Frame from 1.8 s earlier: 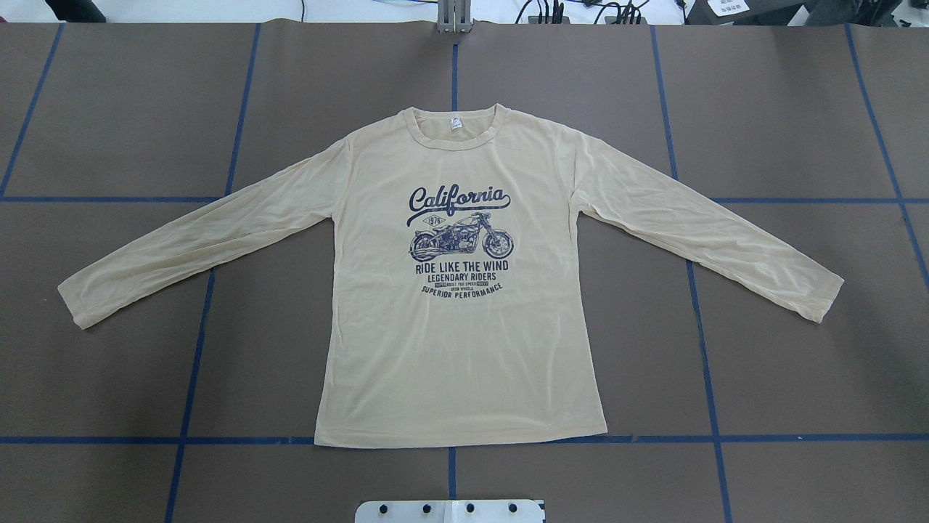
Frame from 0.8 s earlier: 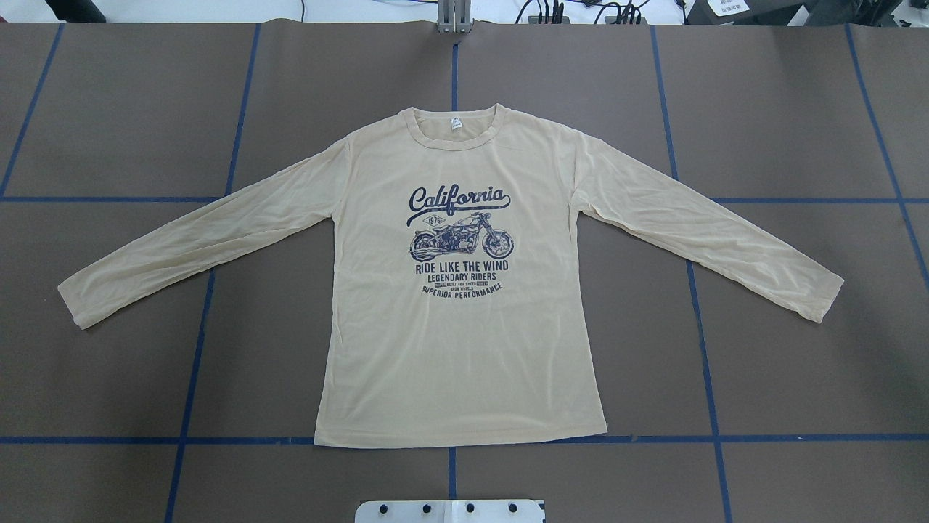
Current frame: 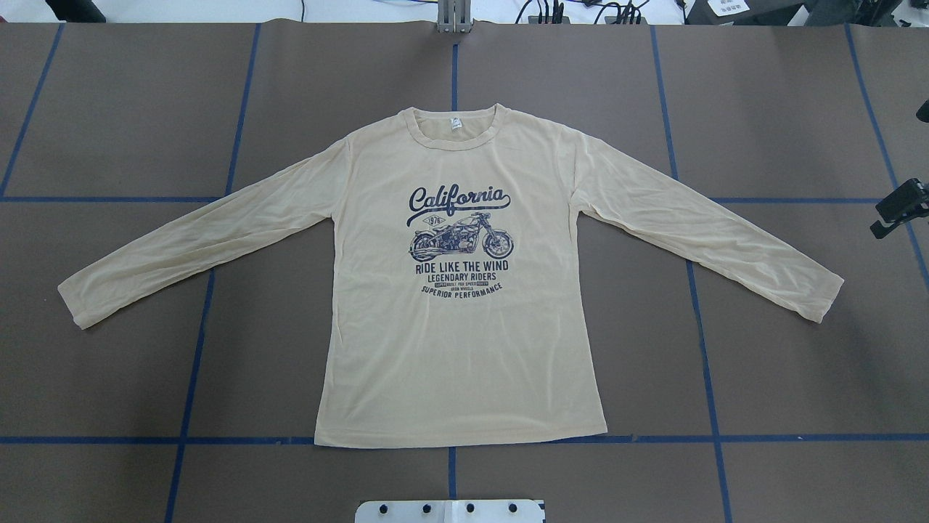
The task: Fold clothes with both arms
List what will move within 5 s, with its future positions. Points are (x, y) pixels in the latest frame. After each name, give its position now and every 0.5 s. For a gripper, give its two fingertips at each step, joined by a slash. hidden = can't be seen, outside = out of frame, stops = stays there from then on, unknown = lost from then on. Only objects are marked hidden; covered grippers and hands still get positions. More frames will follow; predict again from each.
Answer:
robot's right gripper: (879, 233)/outside (854, 243)/(903, 239) (841, 252)/(891, 253) (822, 266)/(869, 269) (820, 276)/(865, 280) (824, 280)/(862, 283) (824, 280)/(857, 282) stops

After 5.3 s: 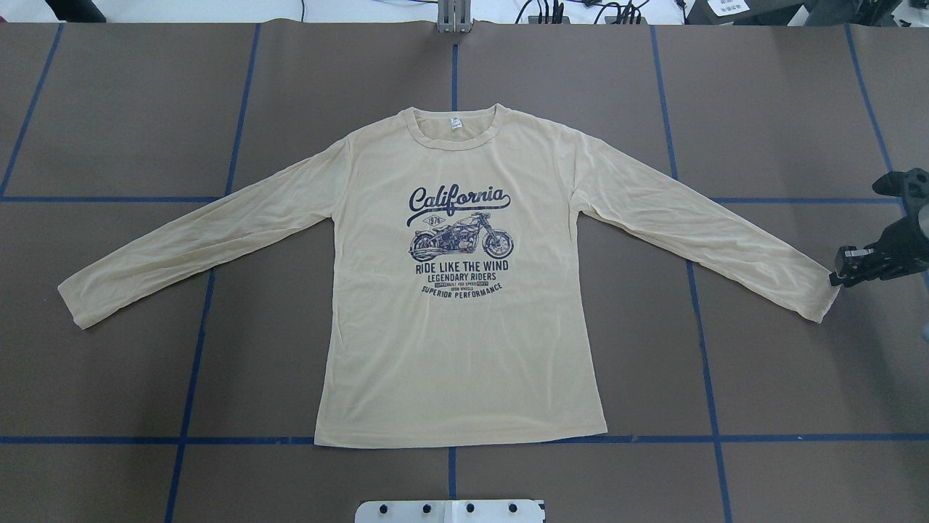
cream long-sleeve shirt: (453, 269) (453, 269) (453, 269) (444, 268) (430, 269) (421, 270) stops
robot's left gripper: outside outside outside outside outside outside outside outside outside (4, 236)/(42, 242) (37, 264)/(75, 266)
robot's right gripper: (833, 281)/(842, 282) (836, 280)/(836, 280) (822, 268)/(822, 268) (710, 217)/(711, 218) (554, 153)/(554, 153) (421, 119)/(422, 119) (336, 141)/(337, 142) (280, 130)/(310, 146) (272, 91)/(328, 127) (431, 121)/(482, 154) (573, 133)/(625, 160)

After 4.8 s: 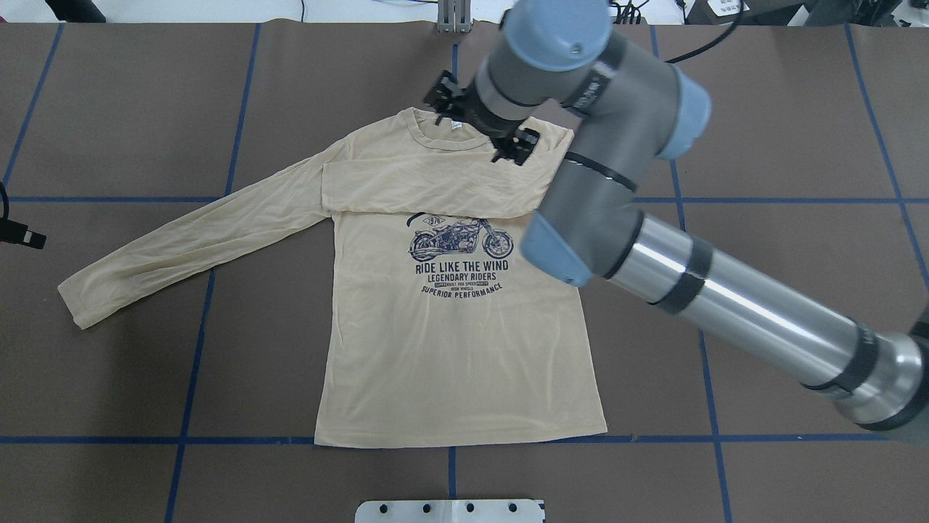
cream long-sleeve shirt: (417, 273) (417, 273) (417, 273) (417, 273) (417, 273) (417, 273) (421, 273) (433, 273) (444, 275) (453, 278) (454, 278)
robot's left gripper: (24, 251)/(62, 255) (44, 274)/(80, 275) (49, 281)/(80, 282) (53, 285)/(80, 287) (58, 288)/(81, 290) (69, 289)/(74, 289) (99, 275)/(99, 275) (223, 244)/(224, 244) (398, 216)/(399, 216) (503, 168)/(503, 168) (539, 157)/(539, 157)
robot's right gripper: (524, 129)/(576, 158) (599, 138)/(651, 164) (606, 140)/(659, 165) (607, 142)/(659, 166) (607, 143)/(659, 168) (608, 144)/(660, 168) (610, 142)/(662, 167) (640, 144)/(691, 167) (708, 155)/(761, 169) (753, 163)/(809, 174) (759, 167)/(816, 177)

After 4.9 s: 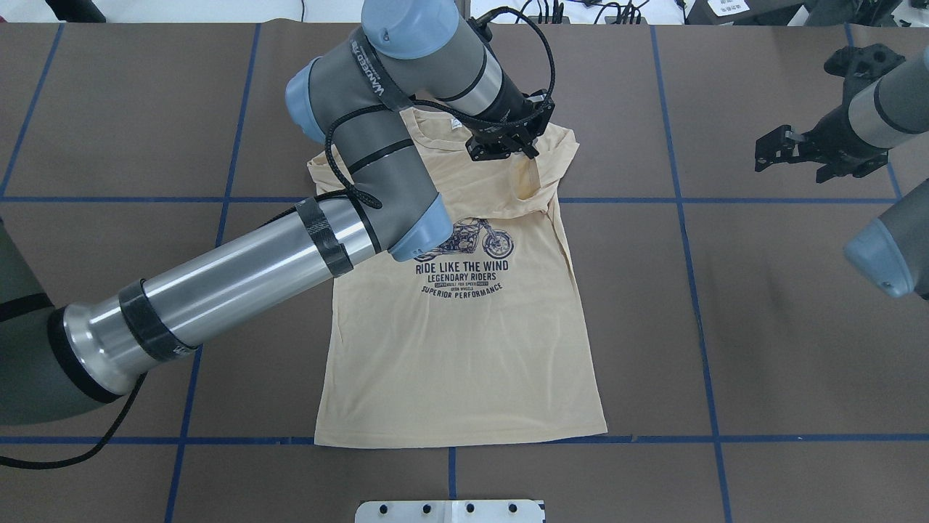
robot's left gripper: (535, 154)/(535, 154) (554, 173)/(554, 173) (562, 171)/(568, 168) (558, 173)/(581, 159) (521, 191)/(544, 178) (416, 208)/(437, 198) (335, 189)/(355, 180) (324, 188)/(346, 178) (321, 189)/(343, 180) stops
robot's right gripper: (759, 166)/(815, 176) (761, 169)/(818, 179) (762, 169)/(818, 179) (761, 169)/(818, 179) (705, 195)/(760, 214) (610, 294)/(663, 321) (576, 384)/(626, 416) (574, 406)/(617, 439) (576, 409)/(616, 440) (581, 411)/(616, 438) (588, 415)/(609, 432)

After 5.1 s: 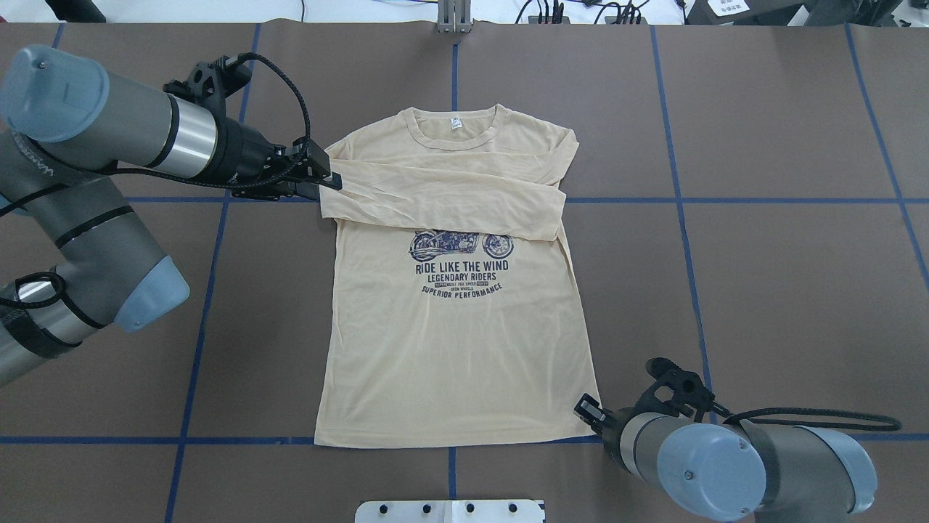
cream long-sleeve shirt: (454, 279) (454, 279) (454, 279) (454, 279) (454, 279) (454, 279) (454, 279) (454, 279) (454, 279) (451, 285) (455, 306)
robot's left gripper: (319, 193)/(341, 183) (319, 193)/(341, 184) (318, 205)/(343, 193) (323, 295)/(352, 283) (306, 393)/(335, 380) (306, 427)/(332, 416) (307, 438)/(332, 427) (310, 443)/(332, 434) (322, 441)/(323, 441) (323, 456)/(323, 456) (322, 467)/(322, 467)
robot's right gripper: (588, 415)/(609, 431) (598, 422)/(598, 423) (597, 423)/(597, 423) (596, 424)/(596, 424) (596, 424)/(596, 424) (595, 424)/(595, 424) (595, 424)/(595, 424) (595, 424)/(595, 424) (593, 423)/(593, 423) (594, 430)/(594, 430) (620, 460)/(620, 460)

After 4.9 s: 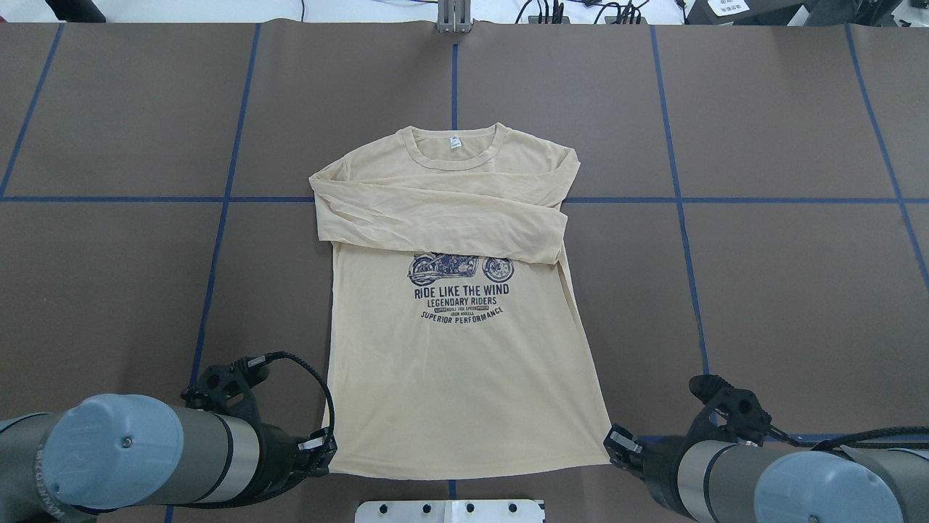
cream long-sleeve shirt: (454, 305) (455, 308) (455, 283) (455, 246) (454, 229) (453, 221) stops
robot's left gripper: (323, 466)/(323, 466) (320, 470)/(320, 470) (318, 387)/(318, 387) (322, 273)/(323, 273) (325, 187)/(325, 187) (333, 162)/(333, 161) (333, 162)/(333, 162) (332, 163)/(332, 162) (330, 164)/(333, 162) (320, 156)/(335, 146) (296, 140)/(318, 125)
robot's right gripper: (616, 456)/(616, 456) (624, 458)/(624, 458) (616, 373)/(616, 373) (608, 250)/(608, 250) (589, 175)/(589, 175) (571, 142)/(571, 142) (579, 144)/(579, 144) (581, 147)/(581, 147) (576, 144)/(577, 144) (557, 127)/(586, 138) (567, 113)/(609, 140)

